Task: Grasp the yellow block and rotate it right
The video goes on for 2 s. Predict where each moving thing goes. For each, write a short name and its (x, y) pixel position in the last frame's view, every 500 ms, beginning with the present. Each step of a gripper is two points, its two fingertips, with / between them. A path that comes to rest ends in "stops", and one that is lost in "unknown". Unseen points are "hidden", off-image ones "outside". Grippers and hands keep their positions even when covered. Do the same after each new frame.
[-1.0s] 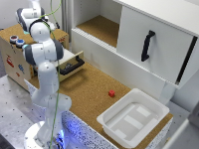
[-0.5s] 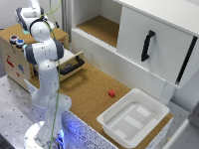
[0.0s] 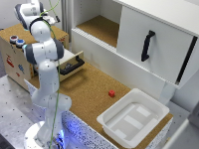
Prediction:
gripper: (42, 30)/(38, 32) (47, 30)/(42, 30) (46, 31)/(43, 30) (48, 33)/(45, 32) (51, 34)/(48, 32)

